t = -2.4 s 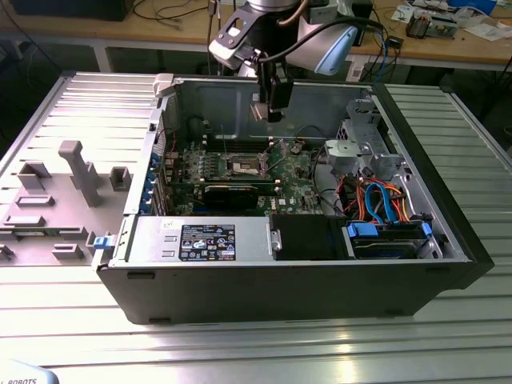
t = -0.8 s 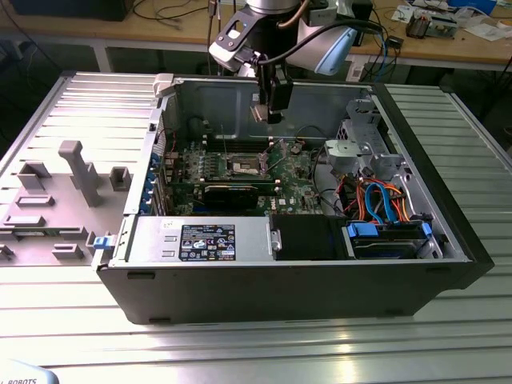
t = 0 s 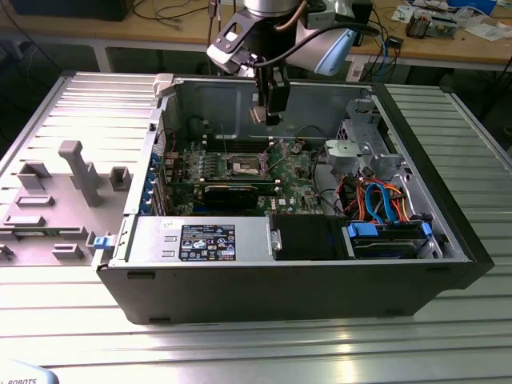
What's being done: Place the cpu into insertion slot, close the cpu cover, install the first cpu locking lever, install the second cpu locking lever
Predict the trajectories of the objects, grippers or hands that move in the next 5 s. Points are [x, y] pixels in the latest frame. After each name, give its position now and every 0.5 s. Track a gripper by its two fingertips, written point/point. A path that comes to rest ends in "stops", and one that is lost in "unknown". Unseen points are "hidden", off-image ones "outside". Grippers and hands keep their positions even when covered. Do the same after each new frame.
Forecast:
silver square CPU: [264, 115] [262, 117] [261, 118] [259, 119] [258, 120] [258, 120] [258, 120] [258, 122] stops
gripper: [271, 122]/[265, 107] [270, 125]/[265, 109] [266, 126]/[261, 110] [263, 126]/[260, 111] [261, 128]/[258, 112] [261, 128]/[258, 113] [261, 128]/[258, 113] [261, 129]/[258, 113] [261, 132]/[258, 116] stops

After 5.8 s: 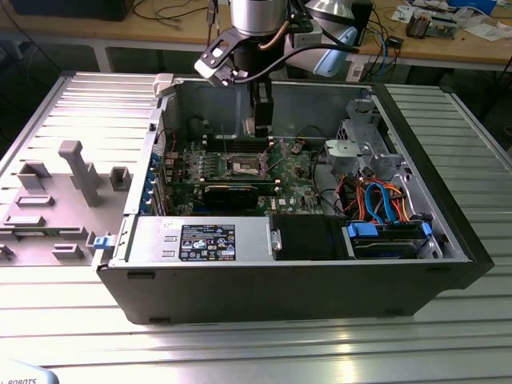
silver square CPU: [258, 126] [258, 129] [257, 131] [257, 131] [257, 132] [257, 134] [256, 136] [254, 138] stops
gripper: [261, 135]/[258, 119] [260, 138]/[258, 122] [260, 139]/[257, 123] [260, 139]/[257, 124] [260, 140]/[257, 125] [260, 142]/[257, 126] [259, 144]/[256, 128] stops

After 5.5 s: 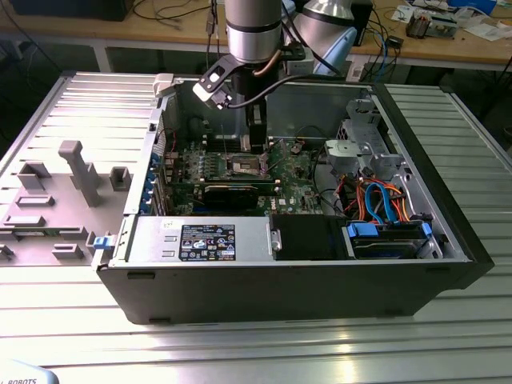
silver square CPU: [254, 144] [254, 144] [254, 144] [254, 144] [253, 145] [251, 146] [251, 146] [251, 146] [249, 147] [248, 149] [246, 152]
gripper: [257, 152]/[255, 136] [257, 152]/[255, 136] [257, 152]/[255, 136] [256, 152]/[255, 136] [256, 152]/[254, 136] [254, 154]/[252, 139] [254, 154]/[252, 139] [253, 154]/[252, 139] [251, 154]/[250, 139] [250, 155]/[248, 140] [249, 158]/[247, 143]

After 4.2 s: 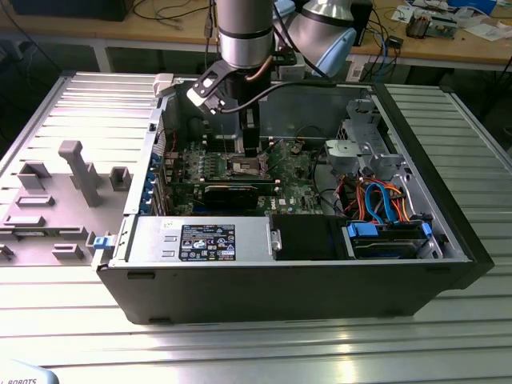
silver square CPU: [249, 147] [247, 150] [246, 152] [246, 153] [246, 156] [246, 159] [246, 160] stops
gripper: [250, 155]/[249, 139] [249, 157]/[248, 141] [248, 159]/[247, 144] [248, 160]/[247, 145] [248, 162]/[247, 147] [248, 166]/[247, 151] [247, 170]/[246, 155] [246, 172]/[246, 158] stops

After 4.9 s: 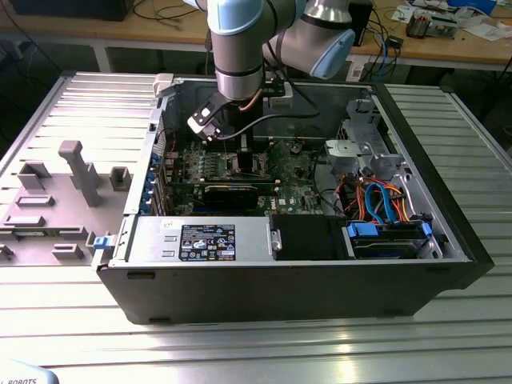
gripper: [246, 174]/[246, 159] [246, 174]/[246, 159] [247, 174]/[246, 159] [247, 175]/[246, 158] [247, 174]/[246, 157] [247, 170]/[246, 153] [247, 164]/[247, 154] [247, 159]/[247, 159] stops

